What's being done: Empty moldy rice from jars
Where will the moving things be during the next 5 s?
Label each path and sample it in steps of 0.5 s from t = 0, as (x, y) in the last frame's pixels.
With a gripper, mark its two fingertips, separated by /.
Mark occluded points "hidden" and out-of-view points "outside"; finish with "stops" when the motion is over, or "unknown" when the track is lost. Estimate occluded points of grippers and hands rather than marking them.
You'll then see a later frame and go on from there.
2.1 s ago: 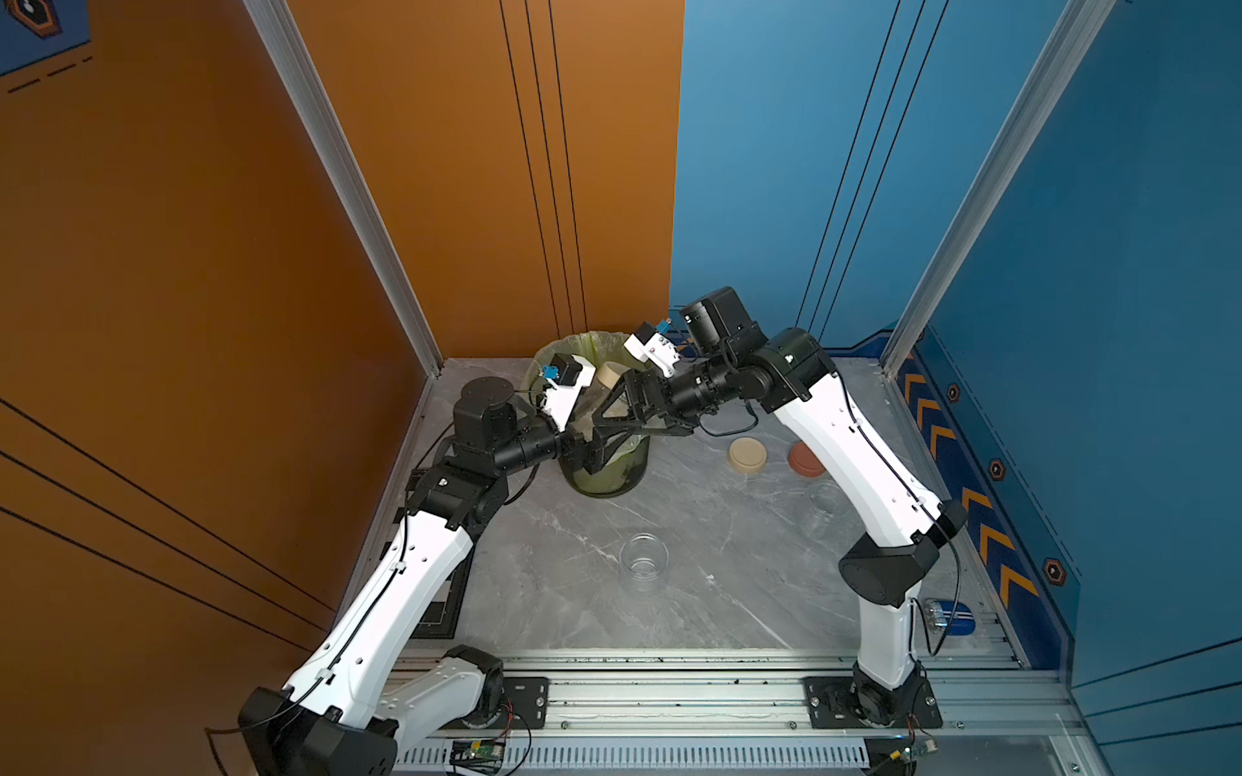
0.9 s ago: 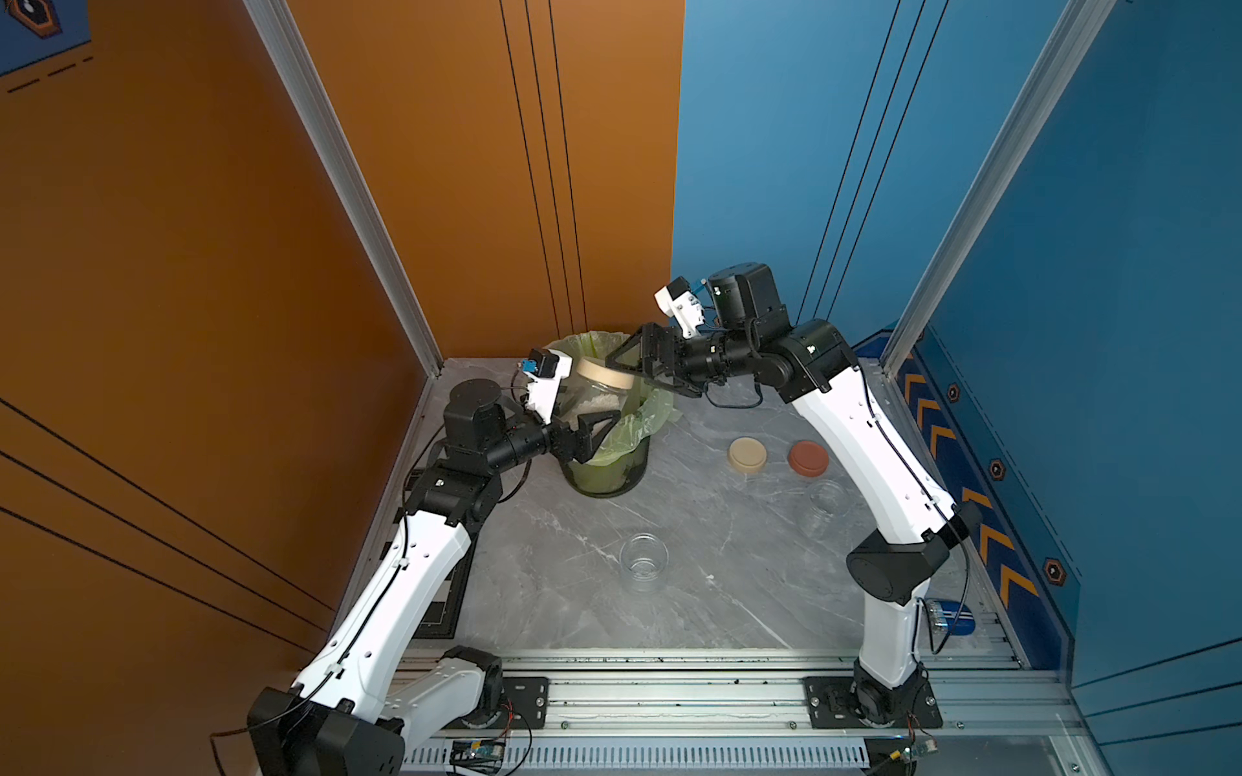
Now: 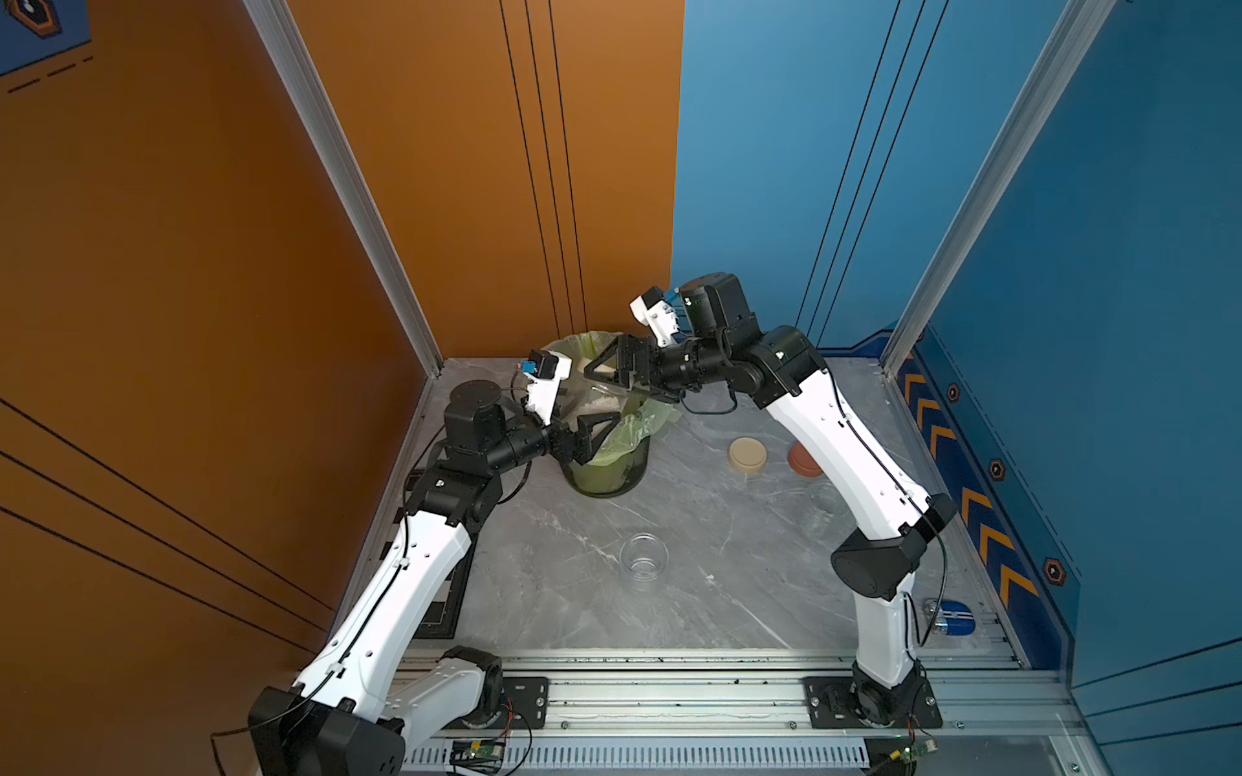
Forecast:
beige jar lid: (605, 376) (605, 376) (605, 376) (604, 378) (606, 379) (611, 375) (625, 360) (659, 371) (687, 400) (711, 428) (699, 440)
robot's right gripper: (586, 373)/(623, 387) (581, 377)/(620, 388) (582, 375)/(622, 387) (580, 375)/(621, 385) (580, 379)/(616, 385) (591, 373)/(614, 373) (601, 353)/(623, 353) (650, 366)/(675, 371) (683, 396)/(712, 403) (697, 428)/(731, 432) (684, 455)/(719, 456)

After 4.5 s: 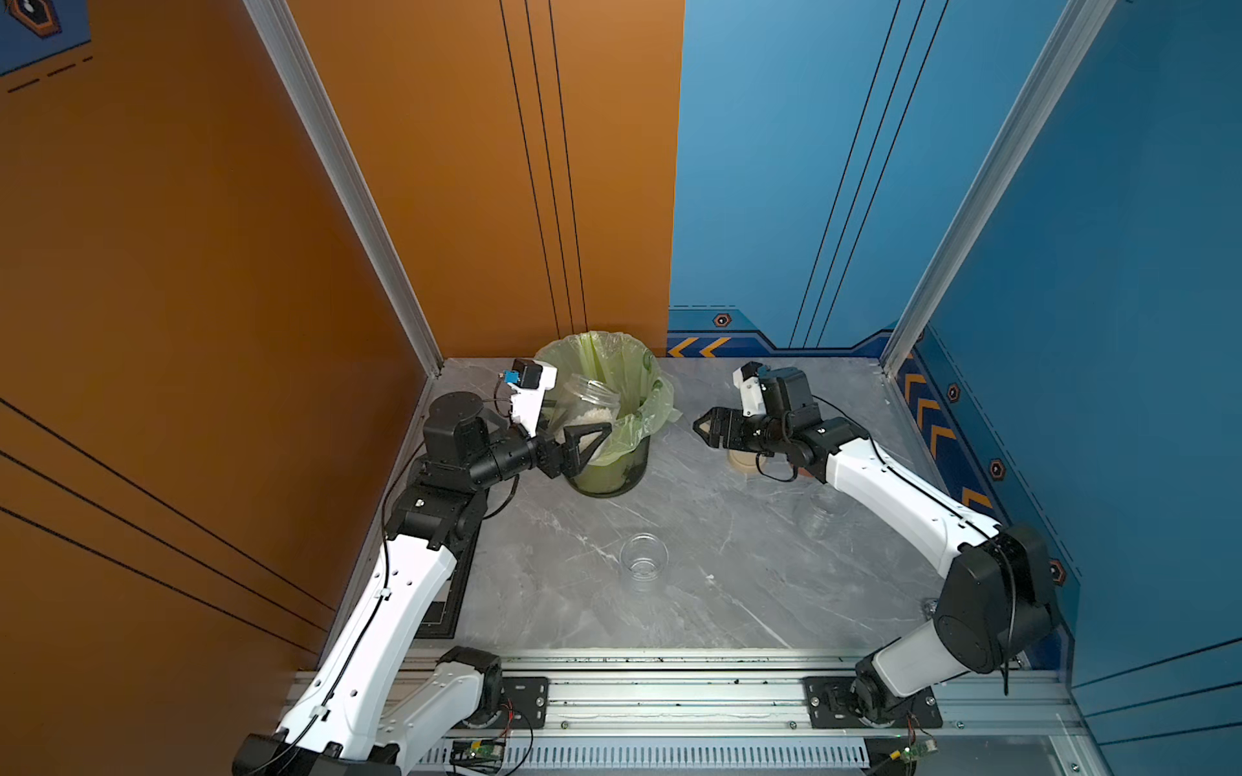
beige jar lid: (712, 427) (700, 439) (692, 448) stops
robot's right gripper: (696, 426)/(730, 431) (685, 455)/(721, 456) (677, 449)/(713, 448) (677, 452)/(712, 450) (675, 457)/(717, 455) (682, 434)/(728, 435) (690, 424)/(737, 425) (666, 399)/(712, 401) (637, 385)/(677, 389) (605, 391)/(640, 398) (578, 398)/(612, 402)

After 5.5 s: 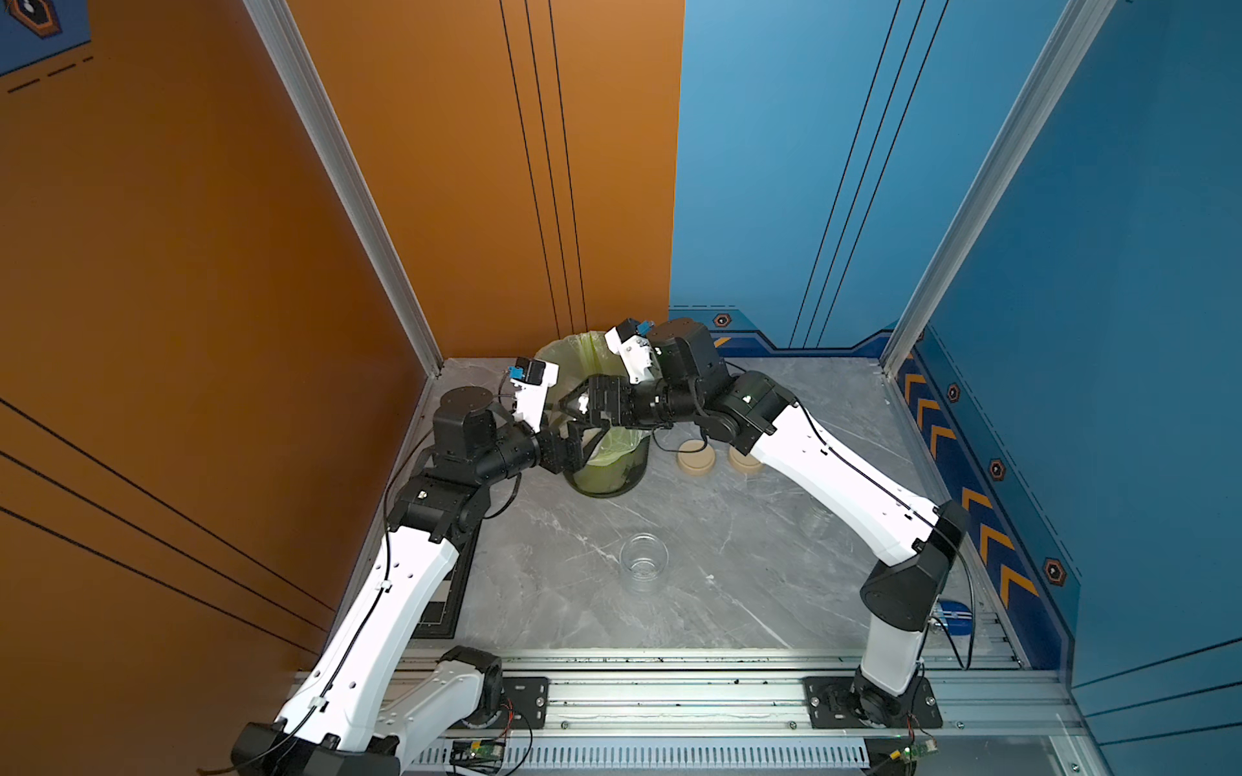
clear glass jar: (576, 409) (578, 402) (576, 393) (574, 390) (573, 392) (572, 390) (570, 387) (567, 380) (563, 368) (567, 359) (571, 350)
robot's left gripper: (571, 409)/(607, 424) (578, 403)/(615, 419) (574, 385)/(613, 403) (560, 370)/(607, 396) (555, 368)/(605, 398) (555, 362)/(607, 391) (552, 362)/(600, 386) (554, 364)/(601, 388) (549, 361)/(594, 379) (553, 351)/(598, 361) (557, 349)/(602, 354)
robot's right gripper: (561, 405)/(603, 410) (564, 397)/(601, 404) (563, 378)/(600, 388) (553, 367)/(587, 391) (552, 360)/(582, 392) (552, 353)/(579, 388) (551, 351)/(578, 387) (554, 350)/(583, 391) (580, 349)/(611, 385) (599, 358)/(638, 380) (627, 360)/(671, 372)

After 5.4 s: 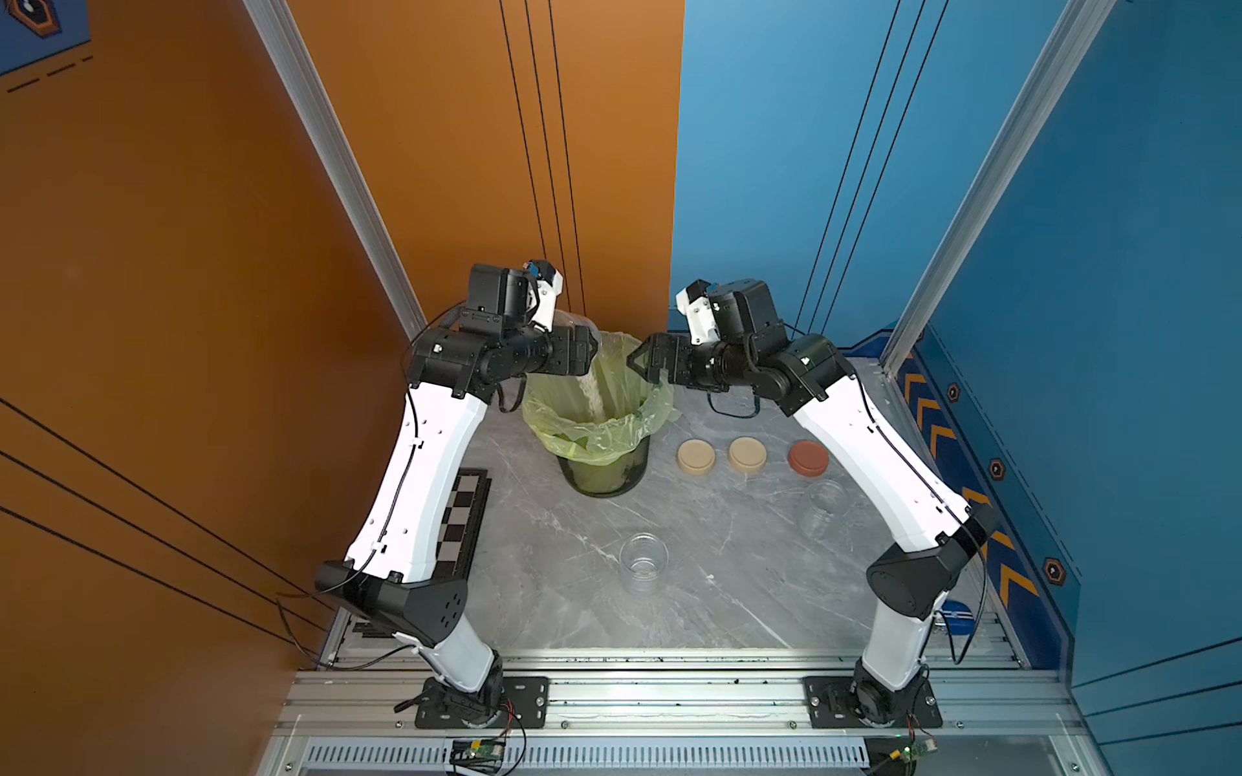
clear glass jar: (574, 343) (563, 349) (590, 376) (588, 371) (585, 366) (579, 361) (596, 378) (584, 372) (576, 355) stops
robot's left gripper: (547, 343)/(595, 346) (538, 358)/(588, 356) (572, 405)/(615, 397) (571, 394)/(614, 386) (553, 377)/(597, 366) (568, 376)/(600, 346) (561, 378)/(610, 384) (536, 358)/(587, 369) (561, 372)/(600, 353) (573, 380)/(609, 357) (560, 373)/(604, 360)
robot's right gripper: (629, 361)/(674, 369) (630, 373)/(674, 380) (629, 379)/(673, 386) (630, 376)/(673, 384) (629, 375)/(671, 386) (636, 370)/(677, 383) (649, 371)/(690, 386) (662, 369)/(702, 387) stops

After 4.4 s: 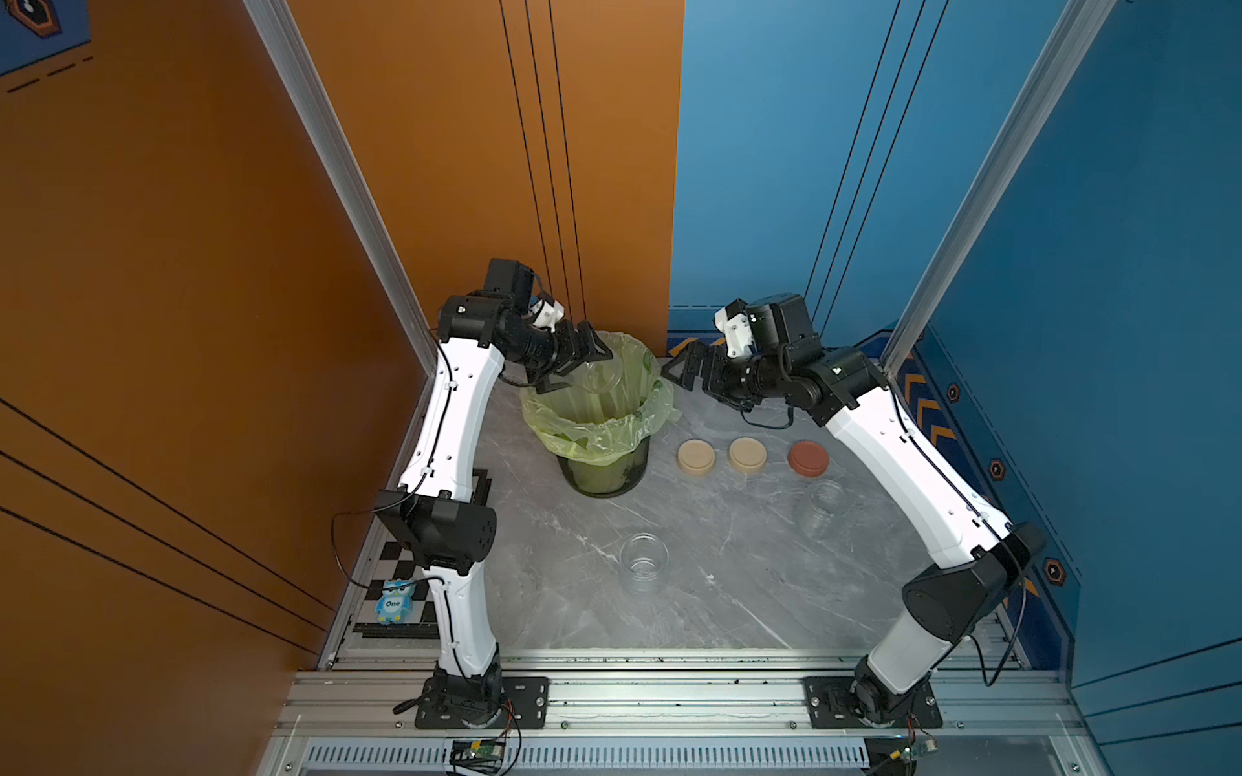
clear glass jar: (576, 359) (575, 356) (611, 402) (596, 369) (569, 365) (586, 372) (603, 380) (595, 378) (586, 376) stops
robot's left gripper: (575, 380)/(610, 356) (559, 365)/(602, 351) (590, 427)/(634, 427) (570, 384)/(617, 384) (537, 375)/(588, 377) (555, 341)/(602, 364) (570, 388)/(618, 395) (568, 381)/(618, 384) (564, 377)/(610, 379) (565, 376)/(606, 384) (574, 348)/(614, 364)
robot's right gripper: (664, 372)/(704, 389) (664, 376)/(705, 393) (664, 380)/(705, 397) (664, 379)/(705, 397) (664, 379)/(705, 396) (666, 386)/(707, 403) (667, 384)/(708, 401) (662, 367)/(700, 389) (644, 355)/(677, 391) (630, 339)/(657, 385) (607, 333)/(632, 382)

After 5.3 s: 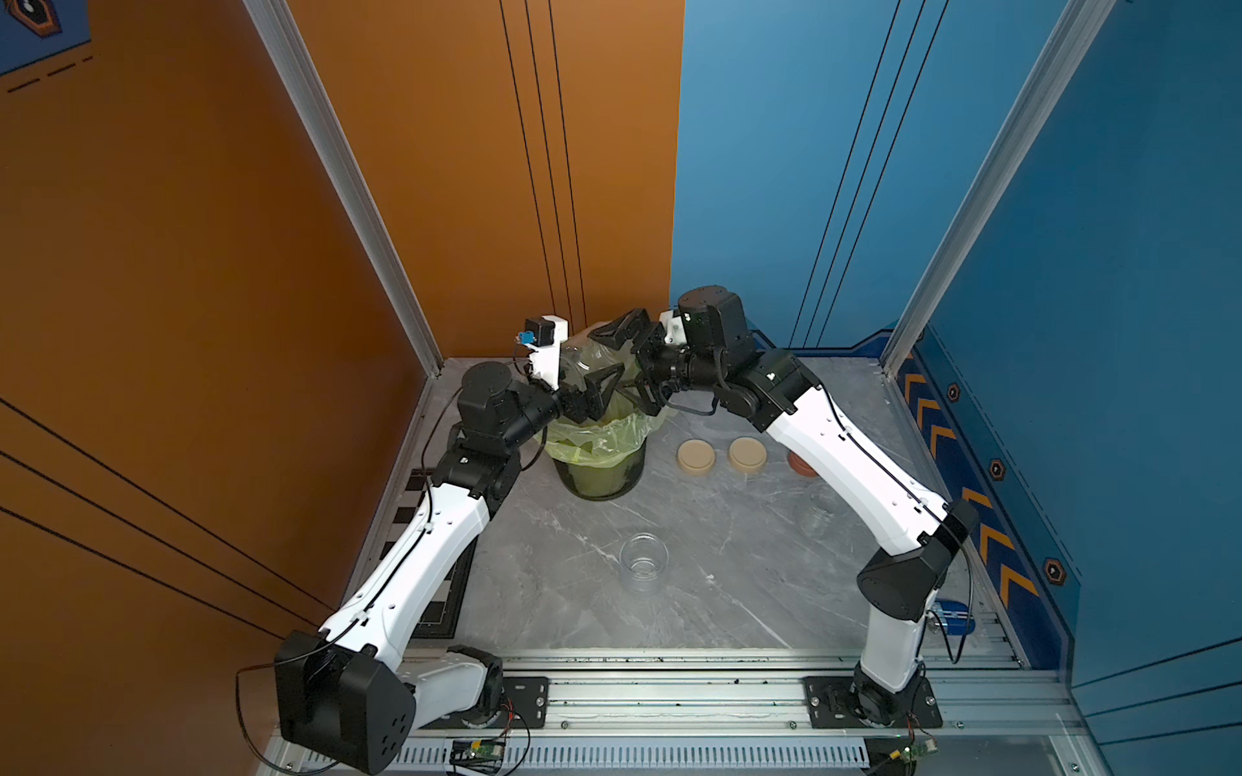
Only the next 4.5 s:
clear glass jar: (592, 365) (602, 368) (606, 371) (620, 373) (650, 389) (684, 420) (706, 462) (714, 507) (716, 525) (715, 529)
robot's left gripper: (584, 349)/(623, 367) (602, 351)/(640, 373) (600, 355)/(639, 375) (574, 348)/(622, 371) (555, 361)/(604, 382) (551, 378)/(600, 397) (552, 394)/(600, 412) (565, 442)/(610, 463) (568, 478)/(612, 500) (567, 482)/(613, 503)
robot's right gripper: (592, 335)/(616, 384) (590, 334)/(614, 384) (591, 340)/(612, 380) (611, 333)/(633, 371) (628, 353)/(655, 383) (656, 390)/(690, 405) (687, 439)/(726, 445) (694, 489)/(735, 486) (698, 507)/(738, 500) (697, 506)/(737, 500)

